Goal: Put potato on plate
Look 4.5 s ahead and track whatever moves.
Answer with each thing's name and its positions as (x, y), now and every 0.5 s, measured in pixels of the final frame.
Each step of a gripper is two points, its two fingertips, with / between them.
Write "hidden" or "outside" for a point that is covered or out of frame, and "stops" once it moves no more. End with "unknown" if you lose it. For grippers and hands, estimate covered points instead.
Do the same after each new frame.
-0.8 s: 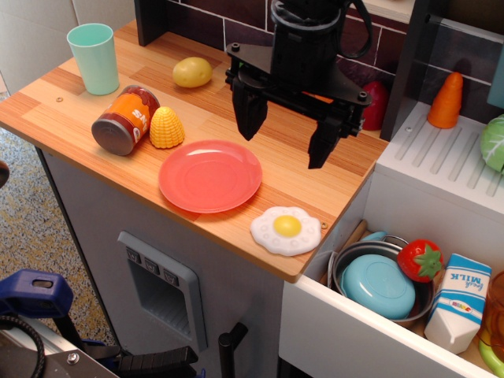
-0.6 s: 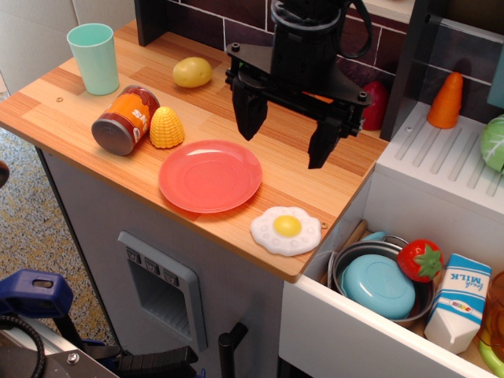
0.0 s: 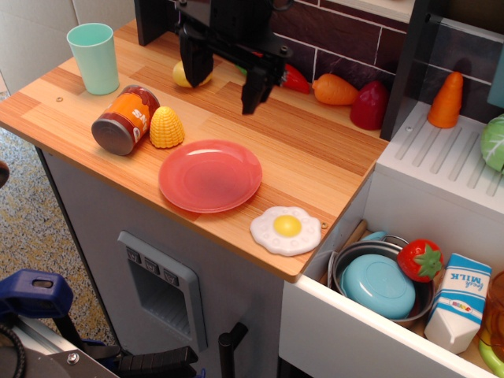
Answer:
yellow potato: (192, 72) (192, 72) (192, 72) (192, 72) (190, 76) (188, 81) (194, 54) (200, 81) (207, 120) (204, 151)
black robot gripper: (194, 87)/(248, 113) (179, 40)/(223, 68) (175, 41)/(214, 67) (171, 42)/(204, 66) (171, 57)/(202, 79) (171, 76)/(201, 96) (177, 57)/(212, 77) (180, 90)/(220, 107) (188, 130)/(228, 146) (181, 143)/(229, 160)

